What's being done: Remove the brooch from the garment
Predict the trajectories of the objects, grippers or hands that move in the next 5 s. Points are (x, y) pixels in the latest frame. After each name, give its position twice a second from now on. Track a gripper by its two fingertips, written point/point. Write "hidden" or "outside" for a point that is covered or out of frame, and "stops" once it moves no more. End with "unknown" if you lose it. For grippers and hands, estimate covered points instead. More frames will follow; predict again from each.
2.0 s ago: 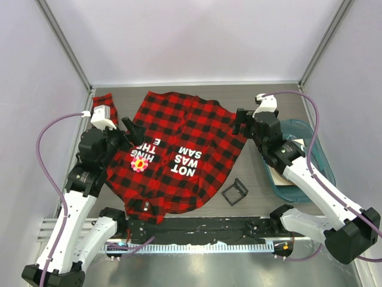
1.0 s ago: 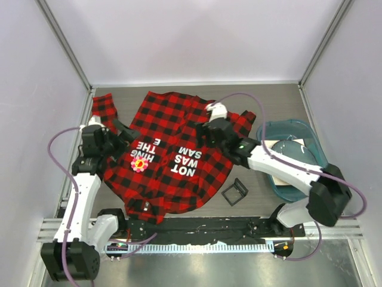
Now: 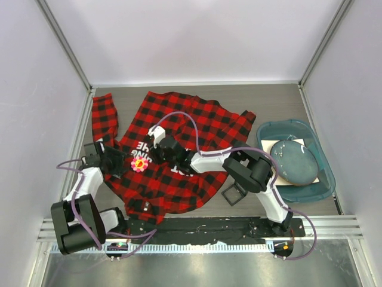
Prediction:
robot's left gripper: (128, 167)/(131, 156) (126, 168)/(129, 158) (128, 168)/(131, 161) (134, 164)/(135, 162) (135, 162)/(135, 162) (132, 169)/(135, 163) (132, 170)/(136, 163) (135, 165)/(135, 165) stops
robot's right gripper: (149, 155)/(152, 152) (144, 160)/(146, 158) (141, 164)/(142, 162) (141, 164)/(142, 162) (140, 165)/(144, 160) (141, 164)/(145, 158) (138, 164)/(142, 159) (139, 164)/(143, 159) (140, 169)/(146, 159) (135, 172)/(143, 159) (138, 166)/(144, 160)

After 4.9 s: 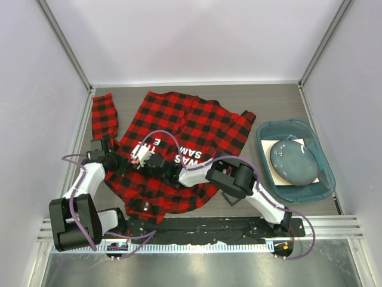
pink and yellow flower brooch: (137, 163) (138, 160) (139, 160) (146, 162) (150, 163) (151, 165) (150, 168) (150, 169) stops
robot's left gripper: (135, 166)/(135, 166) (129, 164)/(135, 153) (133, 160)/(138, 152) (145, 157)/(148, 154) (150, 159)/(155, 151) (153, 160)/(160, 151) (152, 162)/(160, 152) (152, 164)/(160, 153) (152, 165)/(160, 155) (149, 167)/(159, 156) (142, 166)/(150, 156)
robot's right gripper: (138, 167)/(144, 160) (139, 166)/(145, 161) (140, 166)/(145, 161) (146, 170)/(155, 162) (153, 161)/(163, 156) (154, 161)/(163, 158) (152, 164)/(162, 163) (151, 163)/(159, 164) (151, 164)/(157, 165) (153, 166)/(154, 166) (150, 161)/(150, 161)

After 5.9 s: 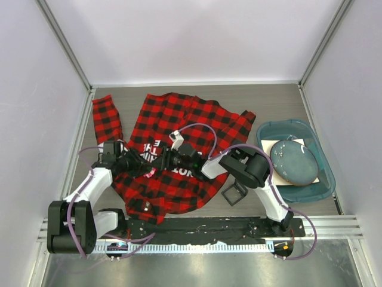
robot's left gripper: (149, 170)/(152, 165) (143, 157)/(146, 154) (141, 165)/(144, 163) (142, 166)/(145, 165) (141, 166)/(143, 164) (141, 163)/(143, 162) (146, 162)/(146, 162) (143, 162)/(145, 161) stops

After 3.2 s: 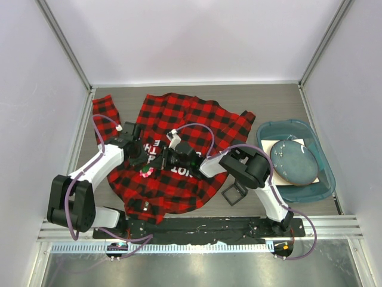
robot's left gripper: (144, 162)/(146, 161) (143, 163)/(145, 162) (144, 163)/(146, 162) (144, 163)/(144, 163) (143, 163)/(143, 163) (141, 164)/(146, 161) (136, 166)/(148, 159) (127, 149)/(138, 142) (135, 154)/(137, 151) (122, 156)/(124, 154) (119, 153)/(125, 146)
robot's right gripper: (149, 165)/(150, 165) (149, 165)/(149, 165) (149, 164)/(149, 164) (149, 164)/(149, 164) (150, 165)/(150, 165) (151, 166)/(151, 166) (146, 165)/(148, 165) (127, 153)/(130, 154) (158, 151)/(164, 151) (166, 166)/(168, 166) (162, 166)/(164, 165)

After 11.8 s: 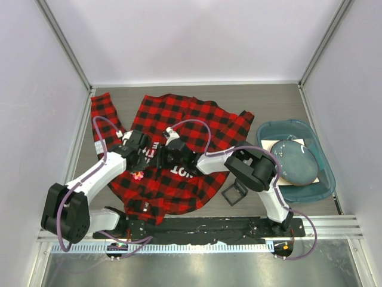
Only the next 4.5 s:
robot's left gripper: (140, 169)/(140, 169) (139, 171)/(139, 171) (138, 169)/(138, 169) (135, 167)/(135, 167) (134, 164)/(134, 164) (127, 165)/(135, 160) (132, 166)/(142, 164) (137, 169)/(144, 168) (140, 166)/(146, 166) (142, 165)/(142, 165)
robot's right gripper: (149, 164)/(155, 163) (143, 164)/(146, 165) (142, 164)/(146, 164) (143, 163)/(149, 163) (144, 166)/(151, 162) (144, 167)/(149, 164) (149, 163)/(152, 162) (152, 161)/(154, 160) stops

